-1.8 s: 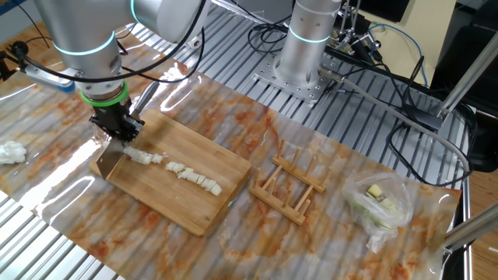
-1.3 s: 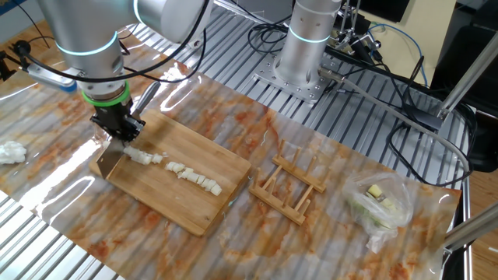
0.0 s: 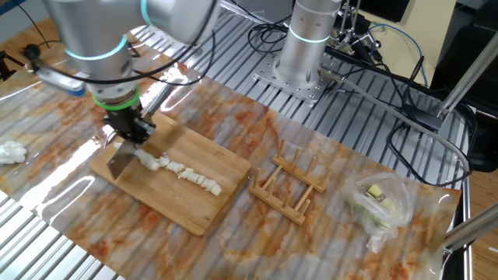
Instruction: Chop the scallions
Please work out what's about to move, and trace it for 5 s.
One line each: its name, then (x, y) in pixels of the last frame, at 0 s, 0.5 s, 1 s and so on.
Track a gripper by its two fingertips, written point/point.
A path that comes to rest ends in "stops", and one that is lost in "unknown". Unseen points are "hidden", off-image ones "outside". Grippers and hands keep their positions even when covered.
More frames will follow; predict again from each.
steel cleaver: (139, 133) (140, 124) (139, 119) (133, 122) (133, 128) (136, 131) (131, 125) (125, 122) (124, 125) (124, 131) (124, 134)
gripper: (139, 146)/(139, 146) (142, 139)/(141, 139) (138, 131)/(138, 130) (134, 132)/(134, 132) (134, 142)/(133, 142) (135, 145)/(135, 145) (132, 139)/(132, 139) (126, 133)/(125, 133) (125, 136)/(125, 135) (126, 144)/(126, 144) (125, 146)/(125, 145)

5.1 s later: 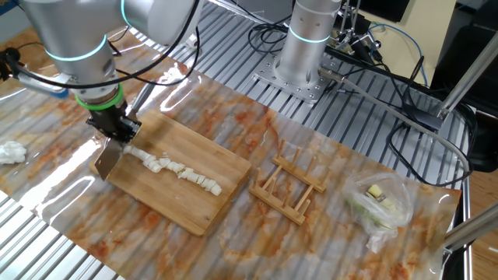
steel cleaver: (124, 135) (123, 124) (122, 123) (143, 118) (163, 114) (185, 113) (214, 113) (234, 115) (252, 119) (263, 122) (263, 124)
gripper: (126, 143)/(126, 143) (125, 136)/(125, 136) (124, 133)/(124, 133) (137, 130)/(137, 130) (163, 127)/(163, 127) (190, 125)/(190, 125) (213, 122)/(212, 122) (234, 128)/(234, 127) (250, 131)/(250, 130) (258, 131)/(257, 131) (258, 132)/(258, 132)

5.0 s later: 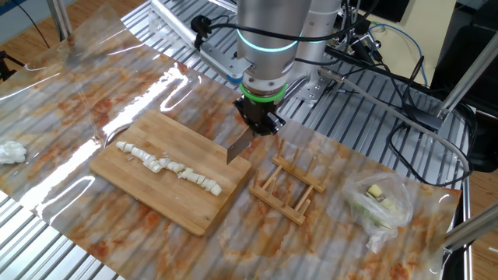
steel cleaver: (263, 124) (264, 121) (271, 121) (282, 124) (287, 129) (292, 136) (293, 145) (293, 150) (289, 155) (288, 156) (286, 157)
gripper: (258, 132)/(257, 132) (258, 131)/(258, 131) (261, 131)/(260, 131) (274, 132)/(274, 132) (283, 136)/(283, 136) (287, 143)/(286, 143) (288, 150)/(288, 149) (287, 158)/(287, 158) (285, 162)/(285, 162) (281, 165)/(281, 165) (281, 165)/(280, 165)

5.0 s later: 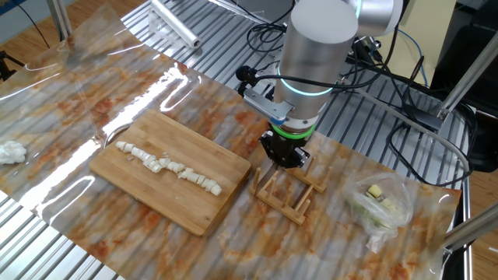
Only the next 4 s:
gripper: (280, 165)/(280, 165) (280, 166)/(280, 166) (280, 166)/(280, 166) (280, 166)/(280, 166) (280, 166)/(280, 166) (281, 167)/(279, 166) (286, 169)/(275, 162) (288, 161)/(275, 152) (287, 150)/(274, 141)

